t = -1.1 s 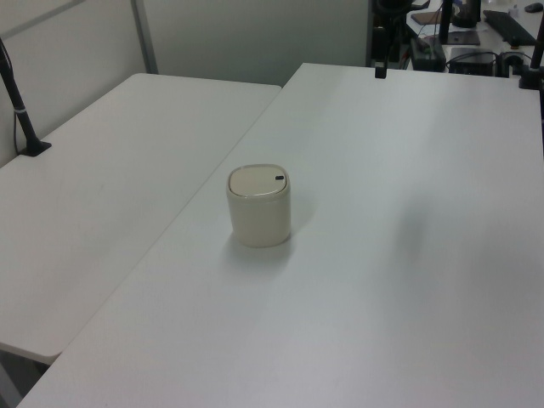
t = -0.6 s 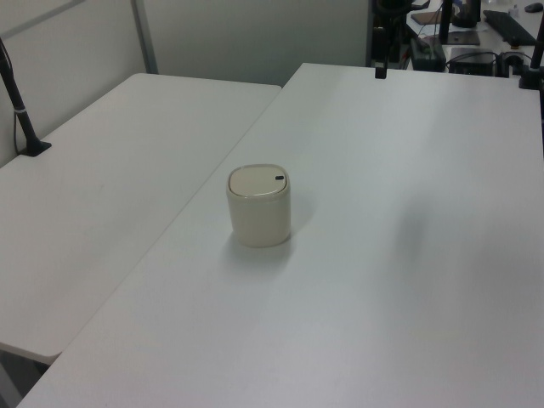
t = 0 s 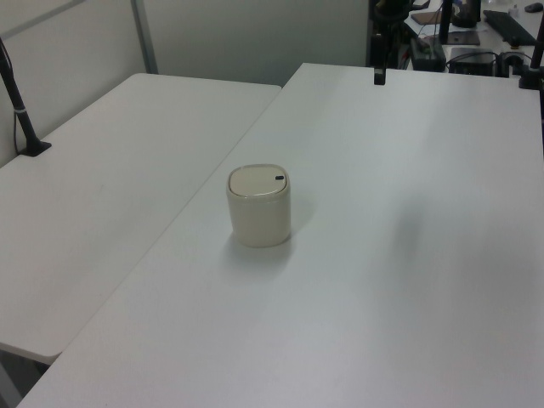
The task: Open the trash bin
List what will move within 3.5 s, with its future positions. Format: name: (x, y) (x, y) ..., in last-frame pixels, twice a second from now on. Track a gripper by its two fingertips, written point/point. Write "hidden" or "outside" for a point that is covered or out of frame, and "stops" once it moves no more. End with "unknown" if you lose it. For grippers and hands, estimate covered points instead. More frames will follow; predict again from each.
cream trash bin lid: (258, 181) (258, 181) (258, 181) (258, 181) (257, 181) (257, 182) (230, 161) (235, 161)
gripper: (393, 68)/(381, 84) (387, 80)/(385, 89) (355, 102)/(356, 102) (299, 148)/(299, 148) (269, 169)/(269, 170) (266, 180)/(266, 180) (281, 137)/(281, 138) (361, 84)/(361, 97)

